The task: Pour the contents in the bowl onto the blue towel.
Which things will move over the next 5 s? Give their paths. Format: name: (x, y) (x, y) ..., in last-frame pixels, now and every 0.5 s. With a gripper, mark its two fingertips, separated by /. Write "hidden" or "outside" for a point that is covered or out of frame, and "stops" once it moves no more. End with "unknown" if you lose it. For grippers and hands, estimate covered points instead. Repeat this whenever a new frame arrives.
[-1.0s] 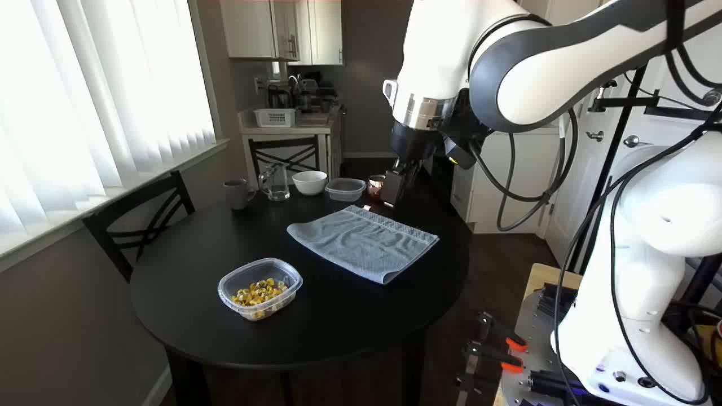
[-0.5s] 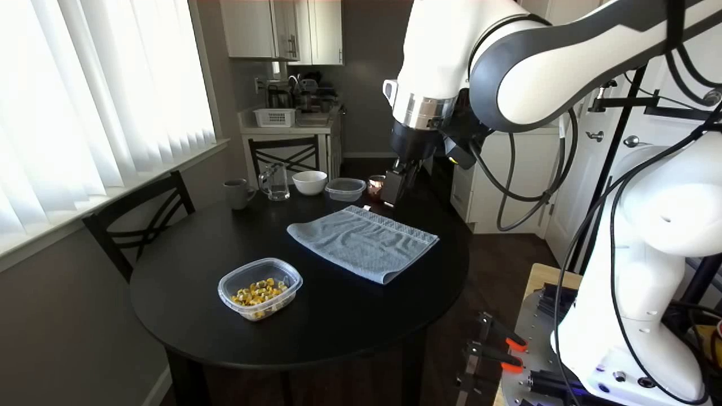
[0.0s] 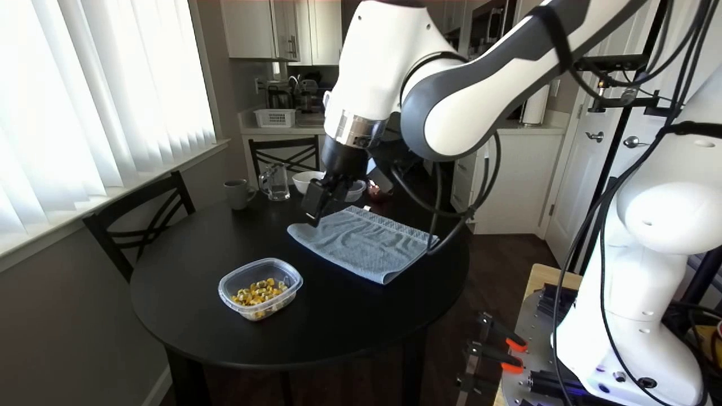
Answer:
clear plastic bowl: (261, 289) (261, 289) (261, 289) (261, 289) (261, 289) (261, 289) (264, 287) (267, 283) (262, 272) (251, 244) (278, 231)
gold-wrapped candies: (259, 294) (259, 294) (259, 294) (259, 294) (259, 294) (260, 294) (262, 293) (265, 290) (260, 279) (251, 251) (279, 239)
gripper: (339, 200)/(313, 222) (287, 214)/(253, 231) (254, 257)/(217, 279) (225, 286)/(188, 304) (212, 272)/(187, 283) (240, 262)/(205, 284) (252, 281)/(227, 298) (244, 293)/(236, 299) (230, 282)/(228, 283) (222, 238)/(220, 239) (254, 225)/(252, 225)

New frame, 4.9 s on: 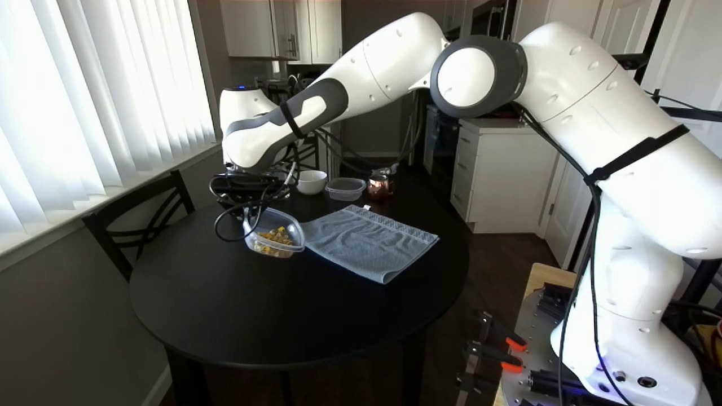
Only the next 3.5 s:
clear plastic bowl: (273, 232) (309, 223) (331, 218) (336, 209) (336, 194) (336, 179) (341, 171) (343, 172)
gold-wrapped candies: (274, 240) (309, 231) (332, 226) (335, 215) (336, 212) (337, 210) (344, 232) (351, 252)
gripper: (248, 225)/(247, 225) (288, 214)/(286, 214) (313, 206)/(312, 206) (318, 194)/(317, 193) (322, 184)/(320, 184) (317, 178)/(316, 178) (325, 160)/(323, 160) (327, 163)/(325, 163)

